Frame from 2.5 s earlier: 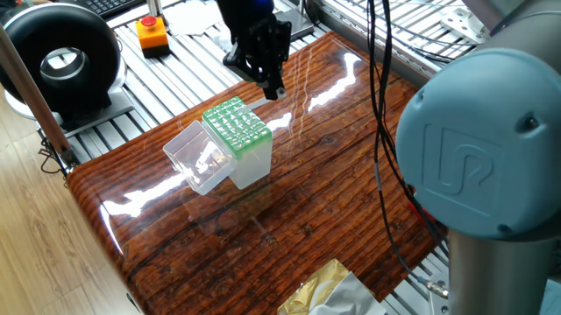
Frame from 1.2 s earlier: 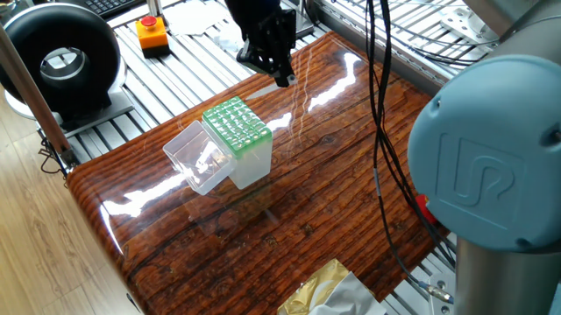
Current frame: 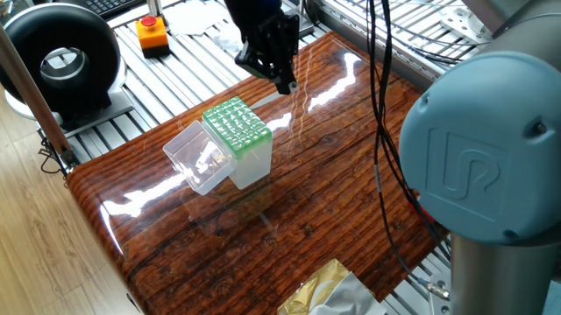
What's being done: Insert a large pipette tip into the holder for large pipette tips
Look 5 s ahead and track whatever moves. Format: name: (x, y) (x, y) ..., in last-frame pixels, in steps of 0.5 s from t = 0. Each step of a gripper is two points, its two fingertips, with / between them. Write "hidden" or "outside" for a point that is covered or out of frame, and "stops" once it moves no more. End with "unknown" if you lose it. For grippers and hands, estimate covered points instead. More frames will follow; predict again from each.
large translucent pipette tip: (272, 97) (276, 103) (281, 108) (282, 110) (283, 110) (283, 110) (282, 109) (281, 108) (278, 108) (275, 108) (271, 112)
gripper: (292, 91)/(292, 90) (298, 92)/(298, 92) (298, 99)/(299, 99) (297, 102)/(298, 101) (299, 102)/(300, 101) (299, 102)/(300, 102) (300, 100)/(300, 100) (298, 99)/(299, 98) (296, 100)/(297, 99) (291, 101)/(291, 101) (285, 106)/(285, 105)

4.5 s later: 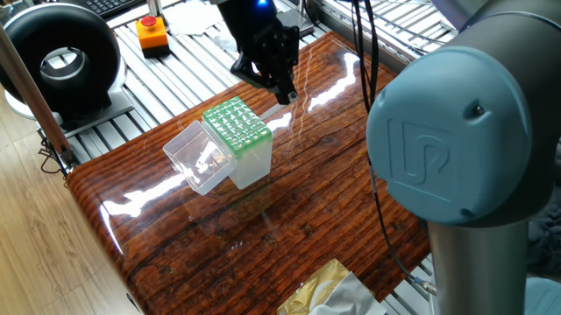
large translucent pipette tip: (275, 108) (271, 112) (267, 116) (268, 120) (271, 119) (271, 117) (272, 113) (271, 116) (267, 120) stops
gripper: (291, 101)/(292, 101) (285, 105)/(286, 105) (283, 108)/(284, 108) (284, 112)/(285, 111) (287, 111)/(288, 111) (287, 109)/(287, 108) (291, 104)/(291, 103) (288, 108)/(289, 107) (285, 112)/(286, 112) (283, 117)/(283, 117) (285, 118)/(285, 117)

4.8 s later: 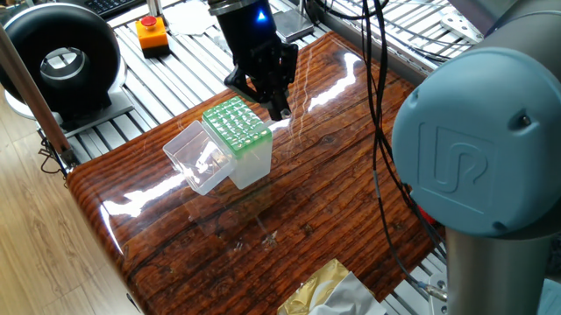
large translucent pipette tip: (266, 123) (269, 123) (271, 123) (273, 123) (273, 123) (272, 122) (273, 121) (278, 120) (287, 121) (297, 125) (298, 130)
gripper: (285, 118)/(285, 117) (288, 118)/(288, 118) (289, 118)/(290, 118) (290, 117)/(291, 117) (291, 119)/(292, 118) (291, 119)/(291, 118) (289, 116)/(289, 116) (295, 115)/(295, 114) (303, 113)/(304, 113) (315, 114)/(315, 114) (314, 120)/(314, 119)

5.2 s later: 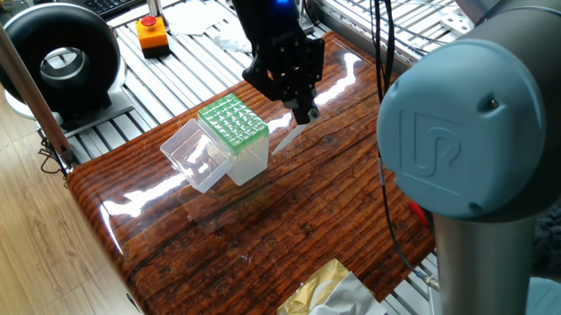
large translucent pipette tip: (296, 131) (296, 132) (297, 125) (299, 116) (300, 107) (294, 83) (287, 60) (289, 43) (300, 24) (308, 12) (313, 14)
gripper: (313, 121)/(313, 120) (313, 121)/(314, 120) (313, 117)/(314, 116) (311, 110)/(312, 110) (317, 98)/(318, 98) (312, 87)/(313, 86) (313, 59)/(314, 59) (316, 21)/(316, 20) outside outside outside

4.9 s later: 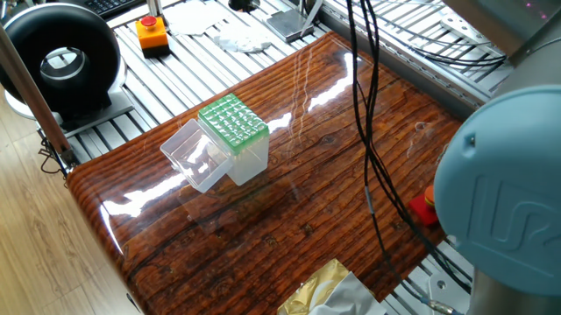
large translucent pipette tip: (313, 14) (311, 13) (303, 18) (289, 27) (279, 41) (277, 48) (275, 61) (271, 71) (266, 77) (260, 79) (254, 82)
gripper: outside outside outside (309, 2)/(309, 2) (298, 15)/(298, 15) (298, 26)/(298, 25) (295, 41)/(295, 40) (290, 48)/(290, 48) (298, 45)/(297, 45) (290, 30)/(289, 29) (268, 51)/(267, 50)

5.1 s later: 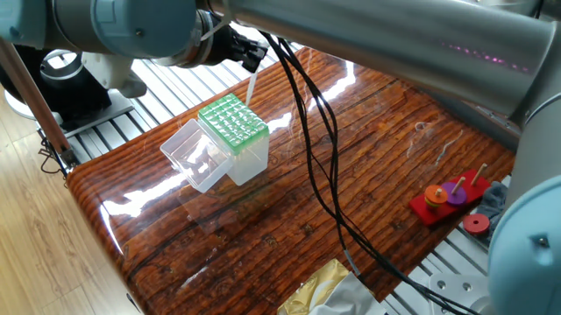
large translucent pipette tip: (252, 82) (254, 83) (260, 81) (262, 81) (262, 82) (261, 83) (260, 84) (260, 88) (259, 93) (259, 94) (260, 97)
gripper: (266, 53)/(265, 53) (267, 51)/(267, 50) (272, 48)/(272, 48) (274, 44)/(274, 44) (265, 35)/(265, 35) (263, 39)/(263, 39) (273, 47)/(272, 47) (272, 53)/(272, 53) (270, 59)/(270, 59) stops

